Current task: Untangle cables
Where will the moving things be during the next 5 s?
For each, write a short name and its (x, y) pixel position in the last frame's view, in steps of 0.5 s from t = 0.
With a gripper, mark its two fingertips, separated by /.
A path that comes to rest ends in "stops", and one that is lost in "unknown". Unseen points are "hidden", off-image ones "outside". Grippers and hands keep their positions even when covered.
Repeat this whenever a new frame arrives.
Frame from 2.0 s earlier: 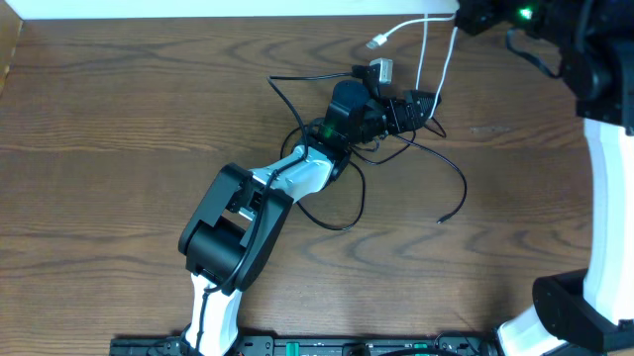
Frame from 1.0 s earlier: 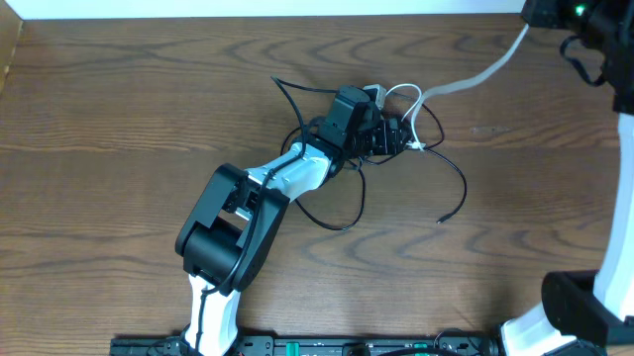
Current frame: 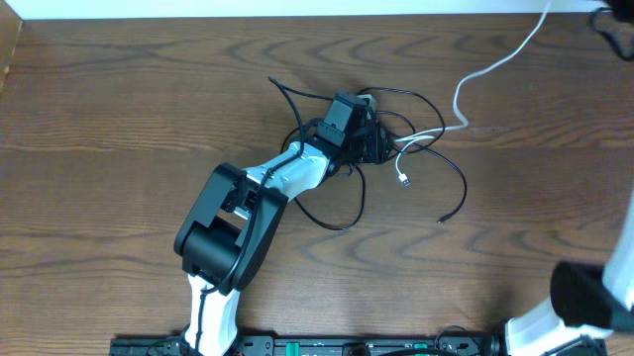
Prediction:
white cable: (471, 99) (515, 114) (525, 137) (526, 137) (529, 144) stops
short black cable: (392, 124) (392, 124) (392, 124) (392, 124) (392, 124) (392, 124) (392, 124) (392, 124) (392, 123) (390, 121) (377, 124)
robot's left gripper: (370, 145)/(393, 145) (366, 146)/(391, 147) (364, 148)/(388, 148) (363, 150)/(384, 150) (363, 150)/(384, 151) (365, 144)/(384, 146) (384, 149)/(404, 145) (382, 144)/(399, 139) (385, 144)/(396, 140) (393, 134)/(395, 133) (368, 69)/(370, 69)
robot's right gripper: outside outside outside outside (618, 59)/outside (517, 83)/(550, 88) (516, 84)/(550, 88) (518, 83)/(552, 89) (518, 84)/(551, 90) (516, 84)/(551, 89) (490, 87)/(525, 90)

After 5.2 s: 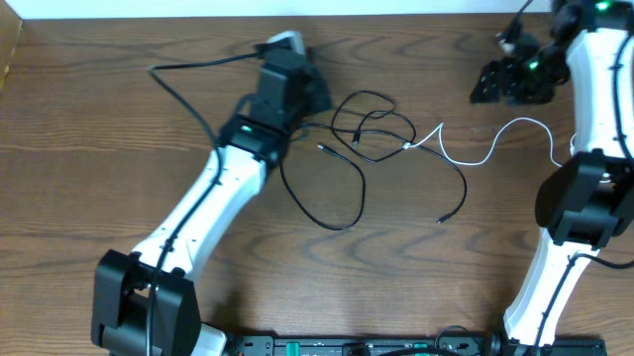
white cable: (530, 147) (530, 147) (530, 149) (548, 145) (567, 141) (572, 147) (570, 155) (570, 156) (570, 161) (563, 168) (578, 130)
robot's left gripper: (313, 79)/(315, 79) (276, 106)/(278, 105) (275, 111)/(277, 110) (275, 113)/(277, 112) (275, 114)/(277, 113) (275, 114)/(277, 113) (275, 114)/(277, 113) (275, 114)/(277, 113) (275, 115)/(277, 114) (275, 115)/(277, 114) (267, 118)/(285, 110)
robot's right gripper: (470, 101)/(500, 103) (420, 117)/(450, 123) (429, 133)/(433, 135) (462, 96)/(462, 96) (570, 133)/(570, 133) (615, 172)/(618, 173) (583, 141)/(622, 157) (556, 162)/(593, 172) (556, 167)/(582, 170) (552, 172)/(552, 172) (578, 114)/(578, 114)

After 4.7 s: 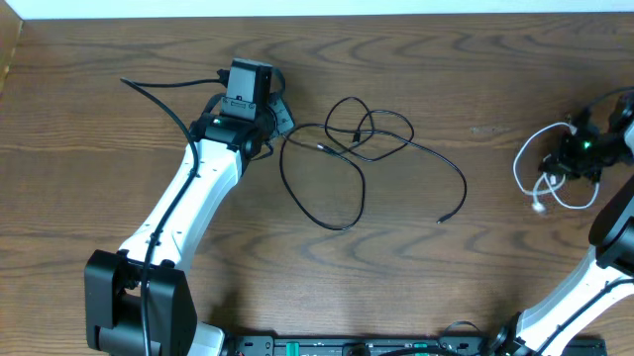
white cable: (557, 170) (591, 104) (631, 47) (626, 63) (622, 77) stops
short black cable: (362, 133) (359, 133) (359, 133) (359, 133) (359, 133) (359, 133) (359, 133) (359, 133) (359, 133) (364, 129) (385, 107)
robot's left gripper: (273, 116)/(279, 113) (263, 120)/(289, 109) (255, 124)/(297, 105) stops
robot's right gripper: (543, 166)/(543, 166) (620, 72)/(620, 72) outside outside outside outside (491, 34)/(526, 53) (384, 106)/(415, 111) (373, 140)/(382, 142) (369, 142)/(377, 144) (372, 129)/(372, 129)

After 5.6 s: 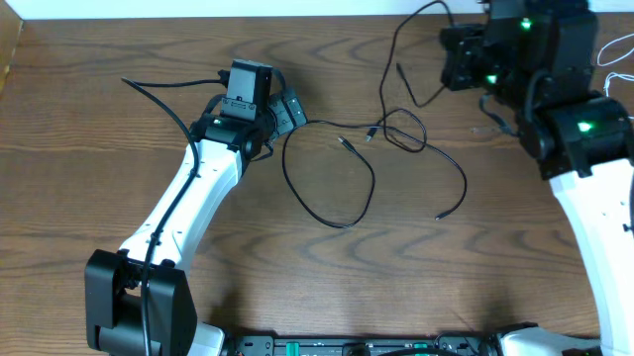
long black cable: (368, 170) (369, 171) (372, 169) (372, 169) (372, 169) (372, 169) (371, 172) (368, 178) (363, 181) (349, 177) (342, 171)
short black cable: (411, 81) (456, 74) (469, 71) (464, 81) (461, 81) (461, 81) (459, 82) (455, 83) (443, 88) (404, 106) (393, 116)
robot's left gripper: (255, 124)/(297, 106) (255, 124)/(297, 106) (259, 124)/(299, 104) (305, 118)/(341, 109) (389, 122)/(417, 123) (400, 134)/(429, 133) (414, 138)/(430, 141) (415, 142)/(416, 142) (398, 130)/(400, 130) (366, 89)/(368, 89) (332, 146)/(334, 146)
robot's right gripper: (445, 34)/(445, 34) (513, 13)/(513, 13) outside (516, 15)/(516, 15) (504, 21)/(504, 21) (501, 25)/(501, 25) (496, 30)/(496, 30) (496, 38)/(496, 38) (489, 40)/(489, 40) (438, 88)/(438, 88) (432, 94)/(432, 94)

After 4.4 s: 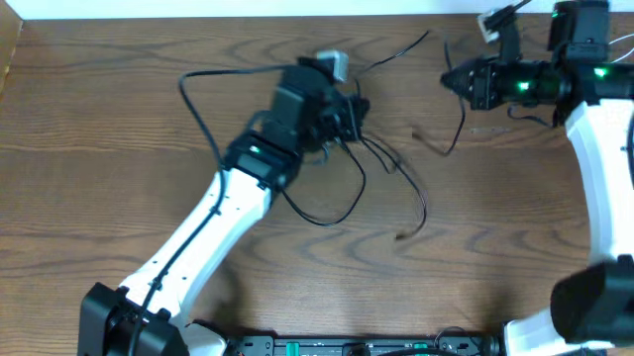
long black cable: (351, 178) (342, 171) stops
short black cable: (406, 104) (396, 117) (381, 111) (366, 105) (346, 147) (344, 153) (345, 153) (346, 155) (347, 157) stops
robot's left gripper: (368, 104)/(369, 104) (346, 128)/(347, 128) (325, 170)/(326, 170) (361, 99)/(363, 98) (366, 88)/(367, 86) (366, 84)/(367, 83) (362, 81)/(363, 80) (329, 107)/(336, 100) (280, 122)/(292, 111) (255, 123)/(267, 113) (255, 123)/(267, 113)
robot's right gripper: (442, 79)/(442, 79) (432, 94)/(432, 94) (431, 94)/(431, 94) (388, 105)/(388, 105) (362, 116)/(362, 113) (358, 125)/(360, 110) (337, 123)/(339, 119) (364, 137)/(364, 137) (375, 155)/(375, 155) (370, 195)/(376, 188) (363, 202)/(379, 184)

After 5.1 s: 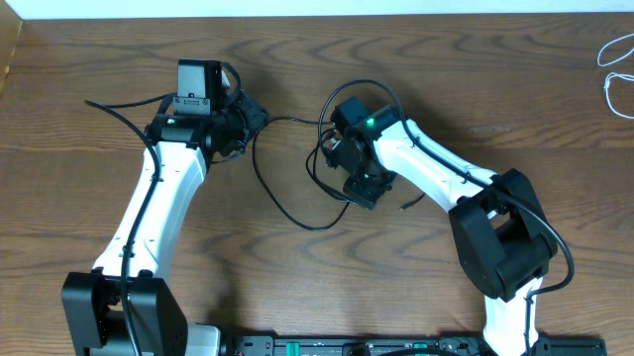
long black cable: (338, 171) (340, 169) (346, 159) (352, 149) (354, 151) stops
short black cable: (350, 160) (360, 164) (370, 146) (373, 135) (364, 164) stops
robot's right gripper: (361, 204)/(376, 184) (366, 200)/(369, 194) (366, 187)/(366, 187) (387, 70)/(387, 70) (455, 36)/(455, 36) (397, 119)/(409, 111) (352, 192)/(361, 177) (348, 213)/(354, 198) (349, 203)/(357, 185) (356, 205)/(361, 193) (363, 203)/(363, 203)

